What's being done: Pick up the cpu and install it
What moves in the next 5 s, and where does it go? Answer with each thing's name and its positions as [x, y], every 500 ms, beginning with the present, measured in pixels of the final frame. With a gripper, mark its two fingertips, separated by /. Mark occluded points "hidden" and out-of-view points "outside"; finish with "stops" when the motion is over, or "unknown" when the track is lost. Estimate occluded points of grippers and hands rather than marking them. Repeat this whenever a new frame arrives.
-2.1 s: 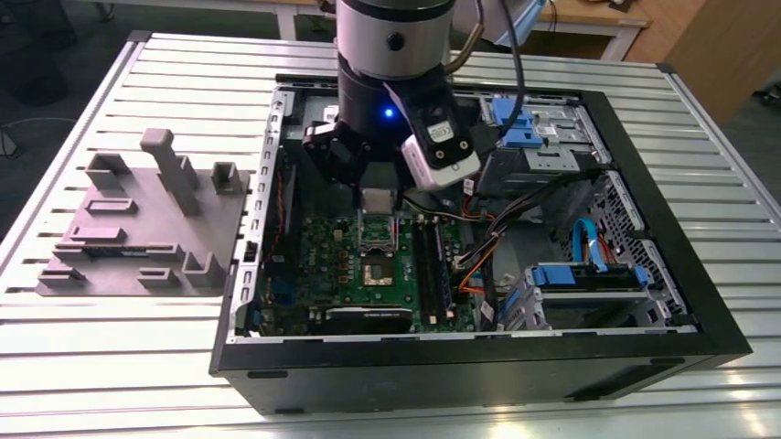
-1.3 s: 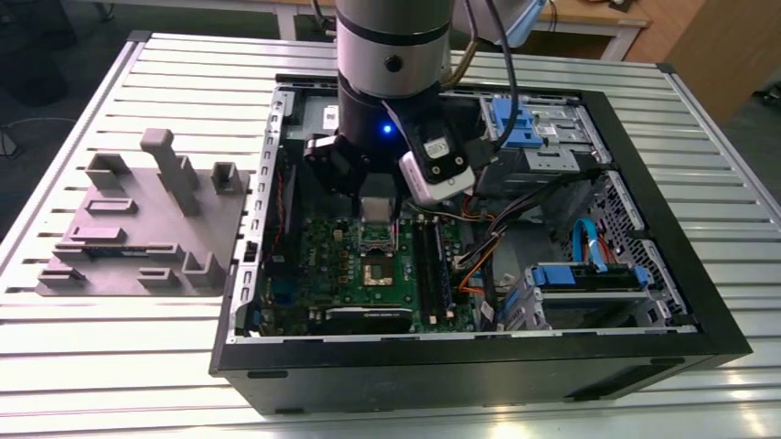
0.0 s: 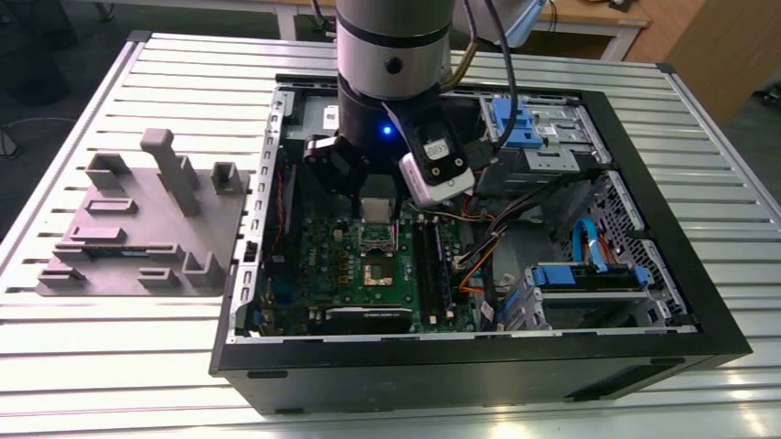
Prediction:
square silver CPU: [376, 211] [376, 214] [375, 219] [375, 223] [375, 227] [375, 230] [375, 234] [377, 238] [381, 244] [381, 250] [380, 255]
gripper: [397, 217]/[363, 217] [397, 220]/[363, 220] [396, 224]/[363, 224] [395, 229]/[363, 229] [395, 232]/[363, 232] [395, 233]/[363, 233] [395, 239]/[363, 239] [400, 244]/[369, 244] [401, 248]/[371, 248] [401, 254]/[370, 255] [401, 259]/[371, 259]

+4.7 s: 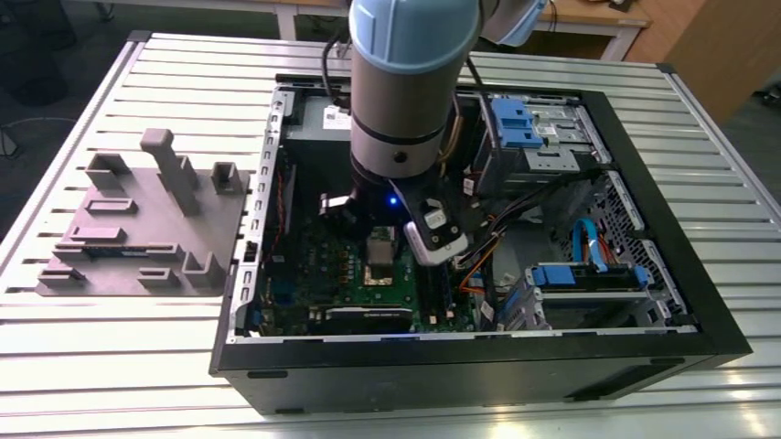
square silver CPU: [381, 252] [380, 256] [379, 260] [379, 263] [379, 266] stops
gripper: [401, 257]/[370, 257] [401, 260]/[371, 260] [400, 264]/[370, 264] [399, 268]/[370, 268] [399, 272]/[370, 273] stops

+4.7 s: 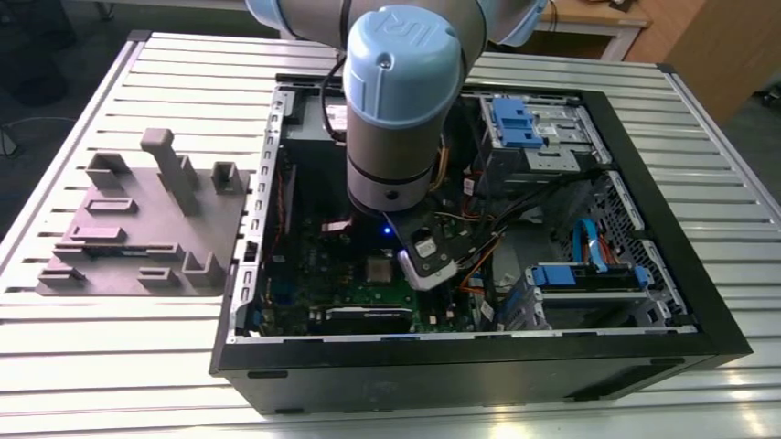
gripper: [403, 274]/[365, 275] [403, 272]/[365, 273] [400, 272]/[368, 273] [397, 274]/[370, 274] [398, 274]/[370, 274] [400, 272]/[367, 273] [399, 266]/[369, 267] [392, 265]/[376, 266] [384, 265]/[384, 265] stops

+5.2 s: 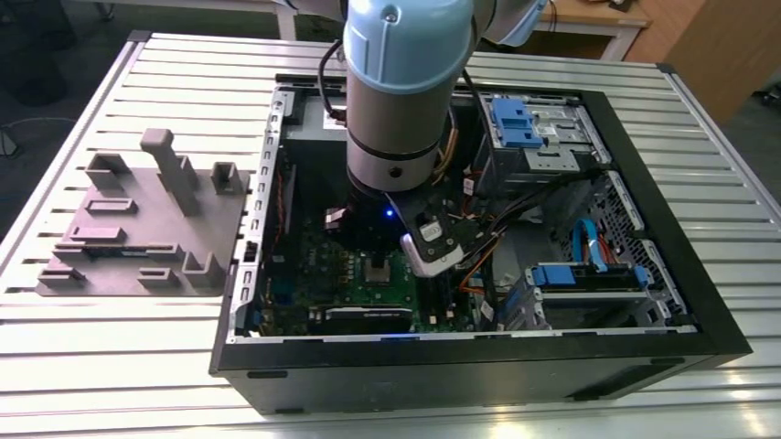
gripper: [384, 265]/[384, 265] [384, 265]/[384, 265] [384, 261]/[384, 261] [385, 252]/[385, 252] [385, 250]/[385, 250] [385, 250]/[385, 250] [385, 250]/[385, 250] [390, 250]/[389, 250] [402, 251]/[402, 251] stops

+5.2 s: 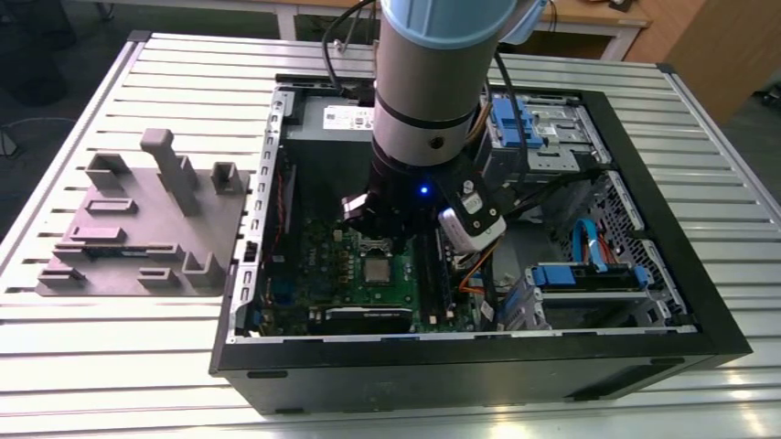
gripper: [401, 252]/[401, 252] [401, 252]/[401, 252] [401, 252]/[401, 252] [401, 252]/[401, 252] [401, 252]/[401, 252] [401, 252]/[401, 252] [401, 252]/[401, 252] [403, 252]/[403, 252] [414, 251]/[414, 251] [420, 241]/[420, 241] [419, 240]/[419, 240]

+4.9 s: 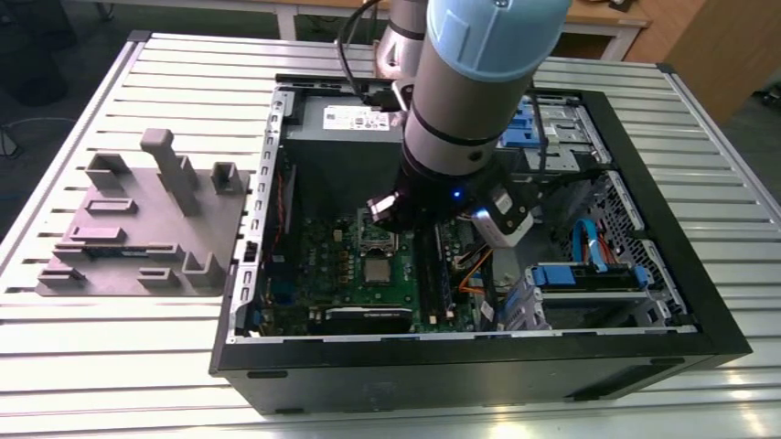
gripper: [420, 239]/[419, 239] [418, 242]/[418, 242] [419, 235]/[419, 235] [418, 230]/[418, 230] [416, 232]/[416, 232] [415, 232]/[415, 232] [416, 225]/[416, 225] [416, 221]/[416, 221] [415, 221]/[415, 221] [416, 216]/[416, 216] [415, 214]/[415, 214]

